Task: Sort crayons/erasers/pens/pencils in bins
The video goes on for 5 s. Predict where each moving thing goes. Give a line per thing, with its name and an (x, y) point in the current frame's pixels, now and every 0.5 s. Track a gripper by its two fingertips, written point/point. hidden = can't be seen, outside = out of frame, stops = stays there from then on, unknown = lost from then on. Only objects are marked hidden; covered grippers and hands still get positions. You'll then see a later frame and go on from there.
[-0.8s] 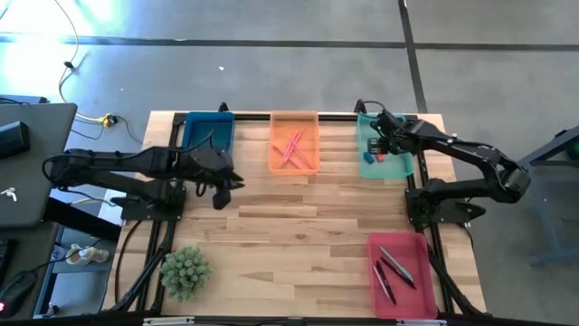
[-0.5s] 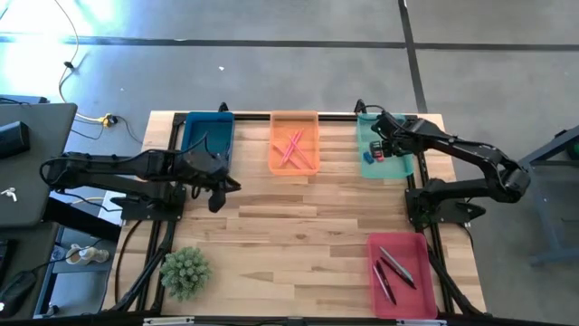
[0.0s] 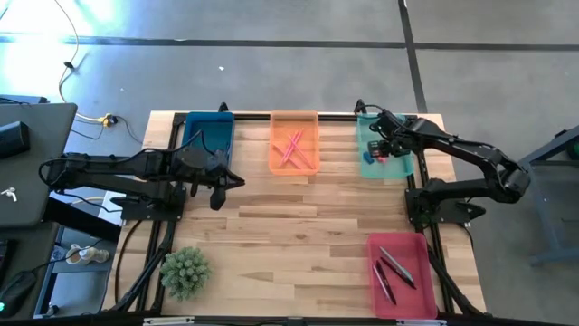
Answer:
robot's left gripper: (245, 182)/(245, 184) (245, 175)/(246, 176) (235, 171)/(235, 171) (230, 177)/(230, 177) (225, 187)/(225, 187) (228, 191)/(228, 191) (229, 185)/(229, 185) stops
robot's right gripper: (384, 152)/(392, 151) (376, 146)/(387, 145) (357, 134)/(367, 130) (338, 139)/(347, 135) (324, 145)/(332, 141) (325, 151)/(332, 146) (367, 137)/(372, 129) (365, 157)/(368, 149) (358, 174)/(359, 166) (361, 178)/(361, 169) (362, 181)/(362, 172)

